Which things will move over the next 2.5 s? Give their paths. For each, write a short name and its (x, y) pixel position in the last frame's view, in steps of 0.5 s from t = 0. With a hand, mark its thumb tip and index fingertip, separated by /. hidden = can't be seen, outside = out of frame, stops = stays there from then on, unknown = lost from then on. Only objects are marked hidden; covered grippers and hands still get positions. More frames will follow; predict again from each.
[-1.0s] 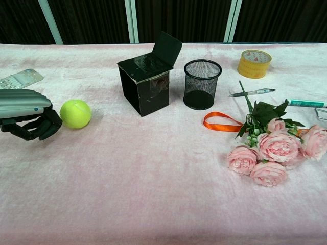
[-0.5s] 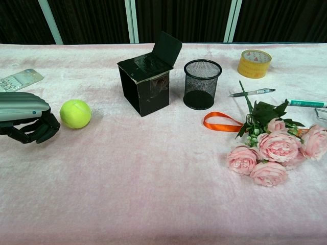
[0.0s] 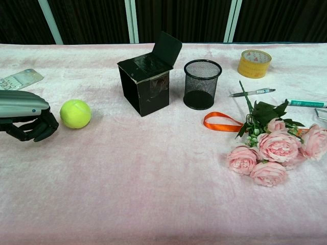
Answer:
yellow tennis ball: (76, 114) (77, 113) (92, 107) (120, 97) hidden (145, 91)
robot hand: (25, 139)/(27, 136) (33, 137)/(35, 135) (55, 133)/(58, 131) (90, 121)/(93, 119) (125, 113)/(127, 111) (122, 114)/(125, 112)

